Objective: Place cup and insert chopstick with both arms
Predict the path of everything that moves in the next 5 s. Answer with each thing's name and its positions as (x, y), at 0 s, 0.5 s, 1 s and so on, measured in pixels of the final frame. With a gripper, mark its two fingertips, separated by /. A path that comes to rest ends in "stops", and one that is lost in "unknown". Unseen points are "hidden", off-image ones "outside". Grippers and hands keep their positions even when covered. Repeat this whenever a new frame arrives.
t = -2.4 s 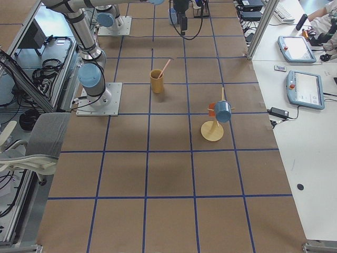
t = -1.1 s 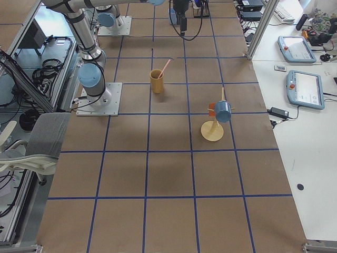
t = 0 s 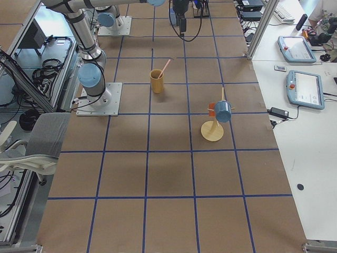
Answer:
pink chopstick: (162, 72) (162, 72) (162, 72) (162, 72) (162, 72) (163, 69) (165, 64) (166, 60) (170, 53) (173, 45) (176, 44)
light blue cup: (173, 16) hidden hidden hidden hidden hidden hidden hidden hidden (176, 17) (180, 30)
robot's left gripper: outside outside outside outside (179, 0)/(178, 7) (176, 8)/(176, 15) (174, 12)/(173, 18) (172, 13)/(172, 17) (173, 14)/(173, 14) (177, 16)/(177, 16) (181, 26)/(181, 26)
robot's right gripper: (179, 26)/(182, 37) (175, 38)/(177, 48) (166, 51)/(168, 61) (167, 56)/(169, 66) (166, 60)/(167, 67) (166, 64)/(166, 67) (167, 63)/(167, 64) (171, 51)/(171, 52) (174, 36)/(174, 37) (177, 31)/(177, 32) (180, 28)/(180, 29)

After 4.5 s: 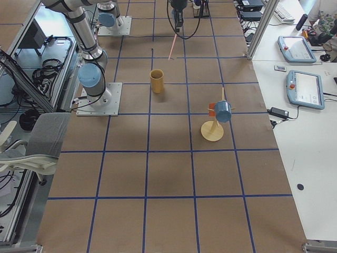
pink chopstick: (173, 45) (176, 44) (176, 45) (176, 46) (176, 47) (177, 46) (180, 42) (183, 36) (186, 32) (186, 36) (186, 40)
light blue cup: (176, 16) (180, 30) (182, 38) (184, 45) (185, 50) stops
robot's left gripper: (177, 16)/(177, 16) (181, 26)/(181, 26) (187, 34)/(188, 35) (187, 42)/(188, 42) (186, 46)/(186, 46) (185, 45)/(187, 47) (186, 28)/(190, 34) (182, 7)/(184, 13) outside/(175, 1) outside outside
robot's right gripper: (177, 31)/(177, 32) (180, 29)/(180, 30) (179, 32)/(179, 33) (179, 33)/(179, 34) (179, 34)/(179, 35) (179, 34)/(179, 35) (182, 30)/(182, 31) (185, 22)/(185, 23) (187, 19)/(188, 20) (189, 21)/(190, 22) (187, 27)/(187, 28)

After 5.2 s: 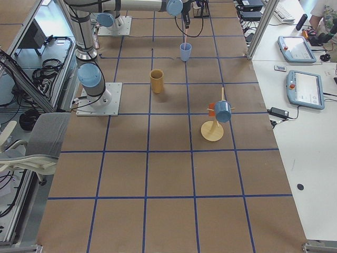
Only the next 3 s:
pink chopstick: (186, 41) (187, 44) (188, 46) (190, 48) stops
robot's right gripper: (186, 29)/(187, 30) (186, 34)/(186, 35) (188, 30)/(190, 35) (193, 19)/(195, 27) (184, 28)/(187, 36) (180, 25)/(184, 35) (182, 24)/(186, 34)

